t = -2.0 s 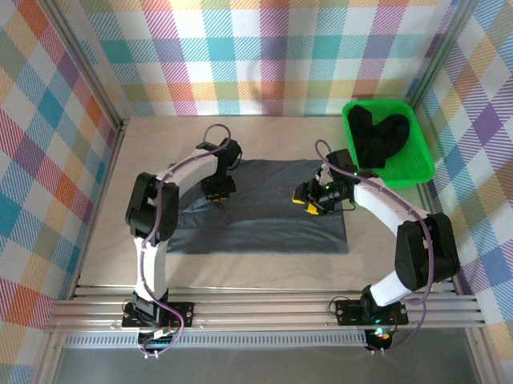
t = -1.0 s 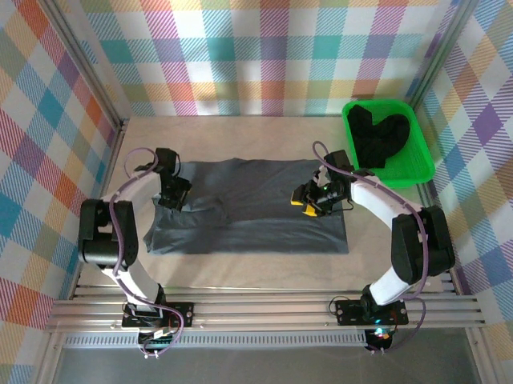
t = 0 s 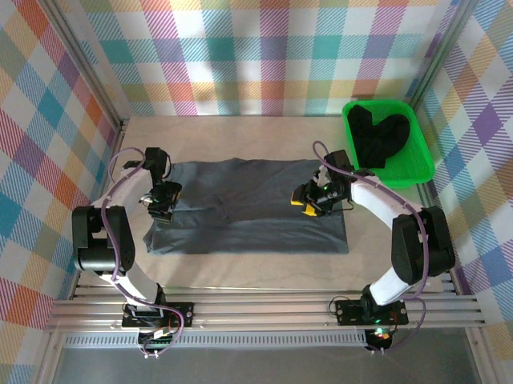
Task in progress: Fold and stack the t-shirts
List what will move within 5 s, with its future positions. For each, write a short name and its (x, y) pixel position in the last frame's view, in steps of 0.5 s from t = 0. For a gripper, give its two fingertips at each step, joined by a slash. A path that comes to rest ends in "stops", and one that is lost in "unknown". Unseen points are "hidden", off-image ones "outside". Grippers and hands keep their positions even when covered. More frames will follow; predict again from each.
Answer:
robot's left gripper: (169, 218)/(176, 199) (170, 214)/(167, 199) (169, 200)/(169, 199) (175, 194)/(177, 187) (194, 178)/(202, 172) (213, 194)/(223, 192) (220, 195)/(221, 195) (225, 193)/(225, 193) (225, 192)/(232, 191) (192, 211)/(200, 207) (188, 220)/(198, 214)
robot's right gripper: (293, 202)/(302, 209) (288, 198)/(296, 205) (288, 198)/(296, 205) (288, 199)/(296, 206) (285, 196)/(293, 202) (281, 180)/(288, 185) (281, 180)/(288, 185) (282, 180)/(289, 185) (283, 184)/(291, 189) (299, 215)/(309, 220) (300, 221)/(311, 225)

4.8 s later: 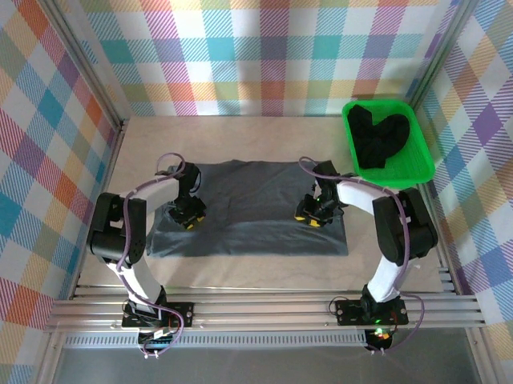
gray t-shirt: (248, 210) (249, 212) (249, 212) (249, 212) (250, 216) (251, 222) (250, 225) stops
robot's left gripper: (192, 225)/(199, 220) (168, 165)/(178, 154) (179, 165)/(191, 157) (189, 174)/(194, 172) (187, 168)/(188, 167) (172, 229)/(184, 222) (175, 209)/(184, 200) (184, 222)/(189, 213) (183, 229)/(189, 217) (185, 218)/(185, 217) (173, 208)/(173, 208)
robot's right gripper: (298, 219)/(308, 223) (298, 175)/(310, 179) (318, 161)/(331, 165) (322, 165)/(332, 166) (327, 168)/(328, 168) (330, 210)/(337, 212) (328, 196)/(338, 200) (323, 198)/(333, 201) stops

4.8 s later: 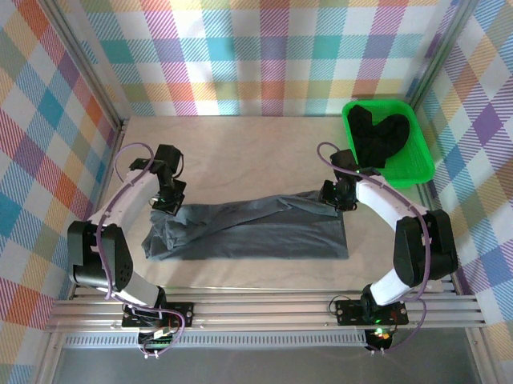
gray t-shirt: (249, 229) (249, 229) (249, 229) (249, 229) (249, 229) (249, 229) (249, 229) (249, 229) (249, 229) (249, 229) (247, 213)
robot's left gripper: (176, 207)/(176, 207) (171, 205)/(172, 204) (165, 221)/(170, 211) (164, 223)/(167, 213) (165, 215)/(166, 212) (165, 210)/(165, 209) (164, 203)/(164, 203) (165, 203)/(165, 202) (166, 200)/(166, 200) (167, 197)/(167, 197) (166, 175)/(166, 175)
robot's right gripper: (323, 200)/(332, 203) (322, 200)/(332, 204) (320, 204)/(329, 208) (312, 202)/(321, 206) (312, 202)/(320, 206) (326, 206)/(334, 210) (338, 202)/(344, 211) (334, 205)/(336, 215) (333, 203)/(333, 212) (334, 210)/(334, 210) (338, 181)/(338, 181)

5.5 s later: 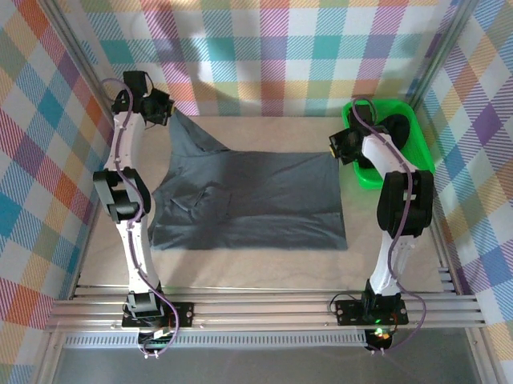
gray t-shirt: (244, 197) (245, 196) (245, 198) (245, 198) (245, 198) (245, 198) (245, 198) (245, 198) (245, 198) (235, 215) (235, 214)
robot's left gripper: (173, 106)/(173, 106) (182, 126)/(182, 126) (182, 134)/(186, 124) (184, 203)/(192, 185) (188, 210)/(196, 192) (184, 190)/(191, 173) (180, 153)/(185, 140) (187, 160)/(191, 150) (190, 219)/(197, 209) (178, 240)/(186, 229) (170, 159)/(177, 147)
robot's right gripper: (334, 151)/(334, 151) (329, 153)/(329, 153) (328, 155)/(328, 155) (326, 150)/(326, 150) (325, 152)/(325, 152) (325, 152)/(325, 152) (324, 151)/(324, 151) (319, 152)/(319, 152) (321, 154)/(321, 154) (328, 182)/(328, 182) (324, 168)/(324, 168)

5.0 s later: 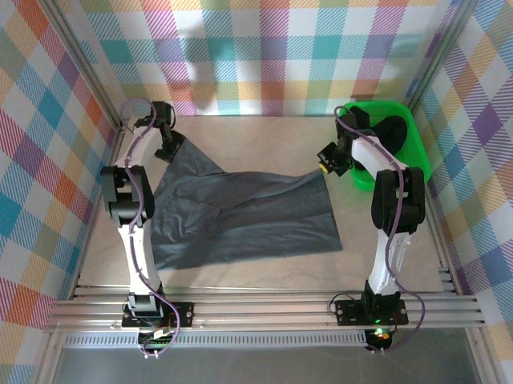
gray t-shirt: (235, 214) (235, 214) (235, 214) (235, 213) (235, 213) (235, 216) (237, 224) (239, 227) (239, 228) stops
robot's left gripper: (170, 158)/(177, 146) (177, 141)/(182, 132) (180, 139)/(184, 133) (180, 140)/(180, 139) (147, 130)/(147, 129) (148, 165)/(149, 165) (154, 230)/(154, 229) (151, 247)/(151, 246) (140, 235)/(140, 235) (150, 258)/(153, 250) (142, 215)/(149, 200)
robot's right gripper: (324, 167)/(324, 167) (321, 163)/(321, 163) (320, 163)/(320, 163) (319, 161)/(320, 161) (318, 158)/(318, 158) (323, 164)/(323, 164) (333, 183)/(333, 183) (335, 197)/(335, 197) (334, 202)/(334, 202) (335, 214)/(339, 216) (319, 192)/(326, 195)

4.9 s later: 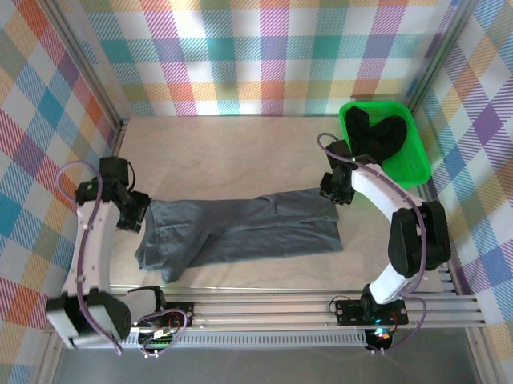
gray t-shirt: (236, 230) (236, 230) (237, 223) (234, 203) stops
robot's left gripper: (139, 226)/(146, 210) (149, 212)/(157, 200) (151, 200)/(151, 199) (149, 180)/(150, 177) (188, 185)/(189, 184) (197, 225)/(198, 225) (178, 220)/(178, 219) (171, 209)/(171, 209) (197, 219)/(202, 217) (187, 216)/(196, 213) (185, 216)/(191, 214)
robot's right gripper: (326, 195)/(333, 199) (311, 196)/(318, 199) (316, 190)/(321, 192) (313, 176)/(322, 180) (301, 172)/(308, 175) (281, 200)/(284, 201) (287, 207)/(289, 208) stops

